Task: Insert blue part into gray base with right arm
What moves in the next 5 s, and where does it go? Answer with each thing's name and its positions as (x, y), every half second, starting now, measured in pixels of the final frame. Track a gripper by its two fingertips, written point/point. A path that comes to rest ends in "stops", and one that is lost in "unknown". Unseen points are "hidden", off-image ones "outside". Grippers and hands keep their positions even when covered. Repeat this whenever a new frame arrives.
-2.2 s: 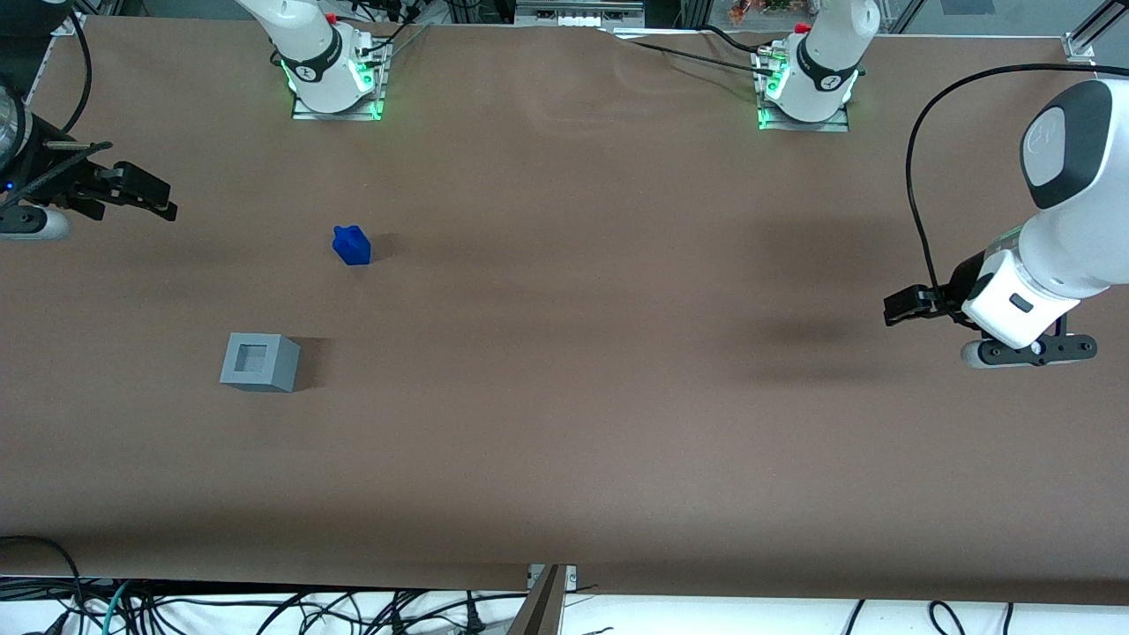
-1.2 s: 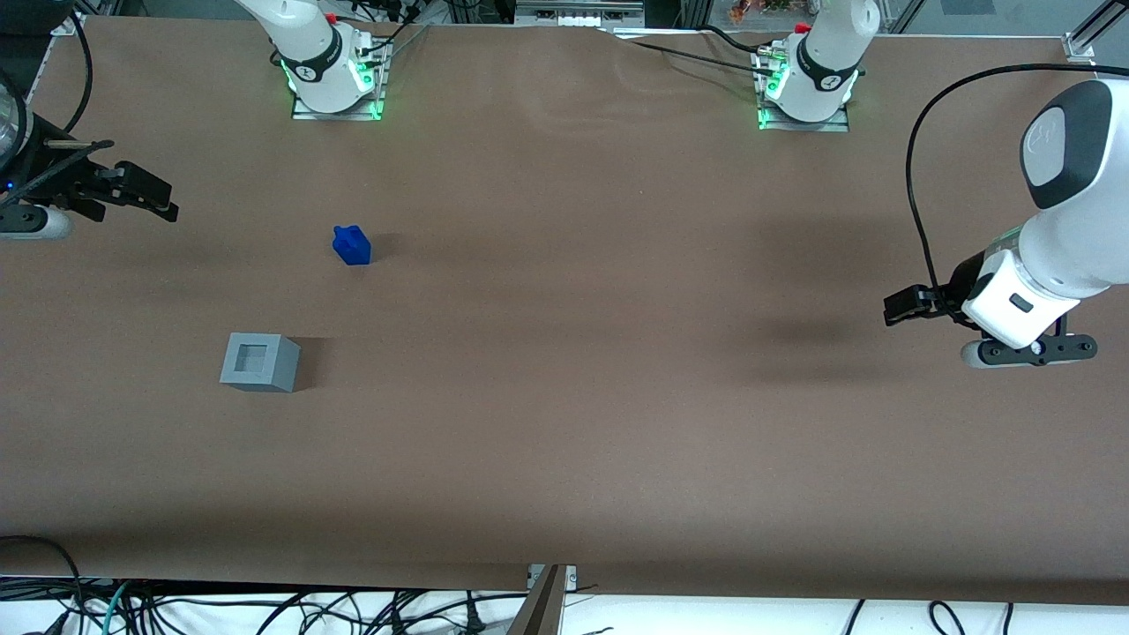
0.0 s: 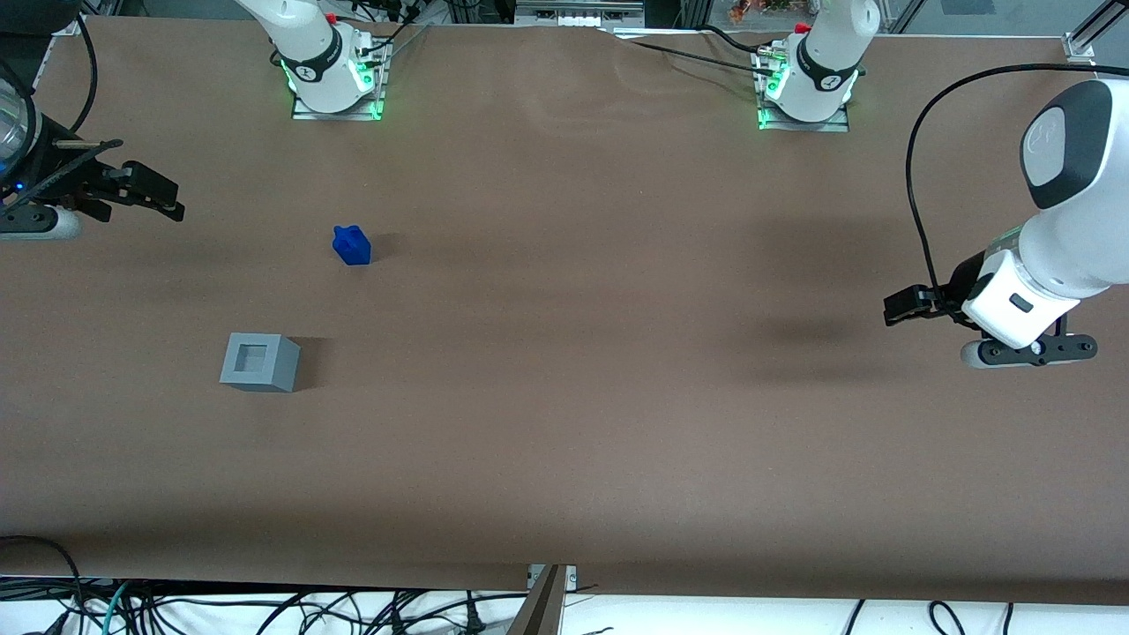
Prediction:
gripper: (111, 216)/(177, 215) (111, 216)/(177, 214) (111, 216)/(177, 214) (111, 216)/(177, 214) (149, 191)/(213, 186) (228, 211)/(284, 208) (293, 224)/(344, 222) (318, 238)/(364, 235) (329, 246)/(373, 243) (342, 248)/(366, 246) (321, 244)/(346, 242)

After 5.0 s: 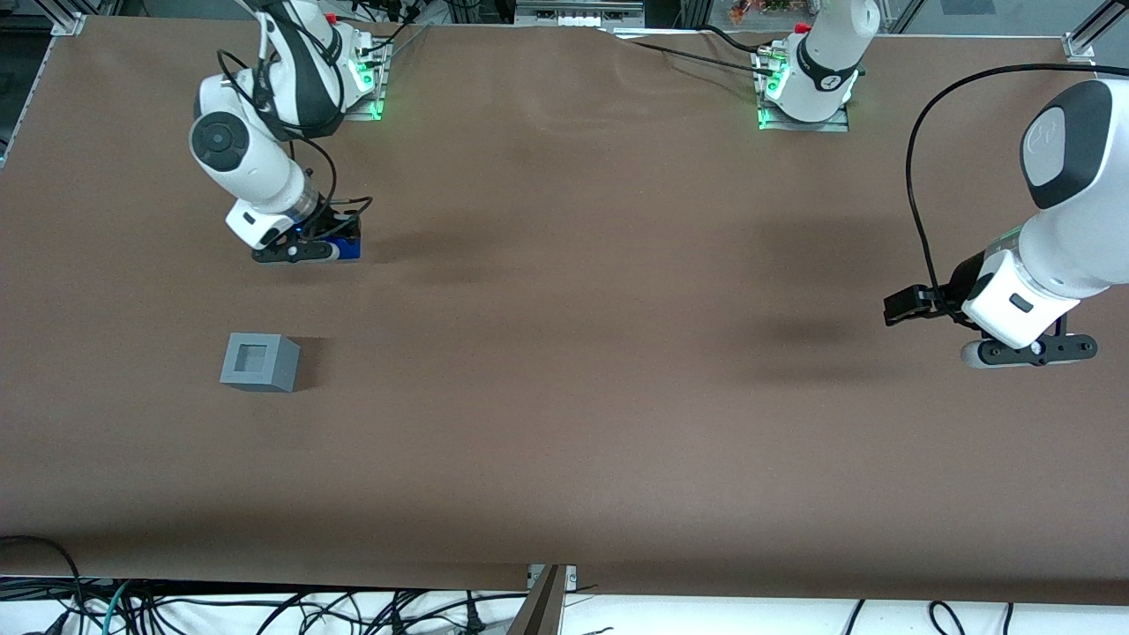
blue part: (344, 242) (308, 280) (272, 319) (240, 353) stops
gripper: (325, 243)/(351, 241) (238, 282)/(268, 282) (215, 349)/(243, 351) (218, 355)/(246, 355) stops

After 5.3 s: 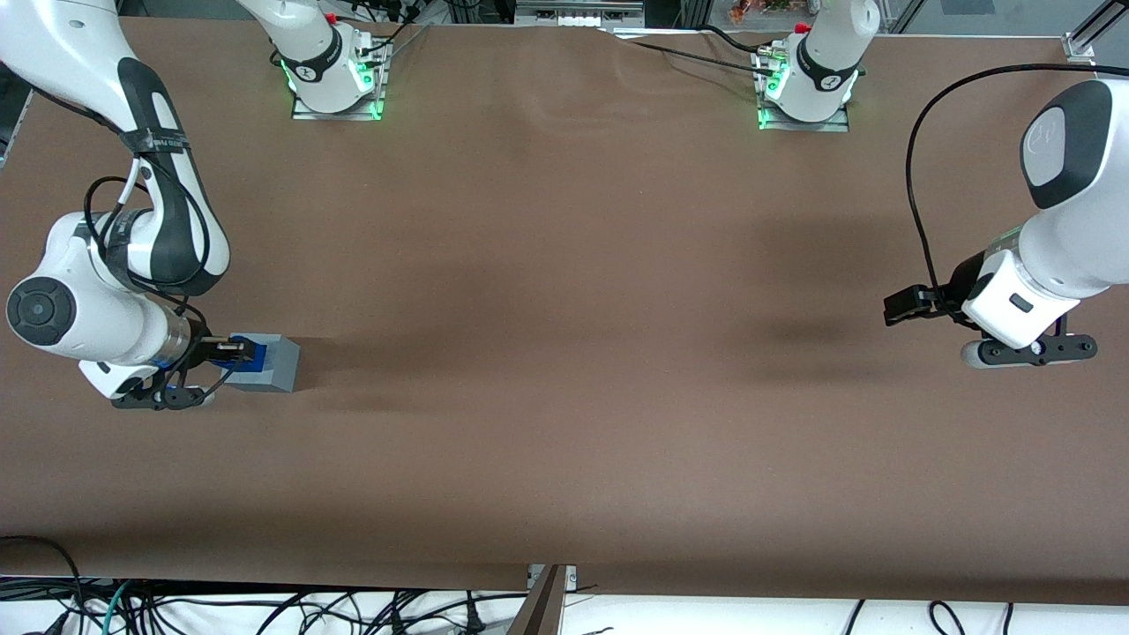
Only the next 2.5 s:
gripper: (222, 358)/(250, 358) (222, 358)/(250, 358) (225, 356)/(252, 356) (226, 356)/(254, 356) (198, 357)/(251, 357) (120, 319)/(184, 319)

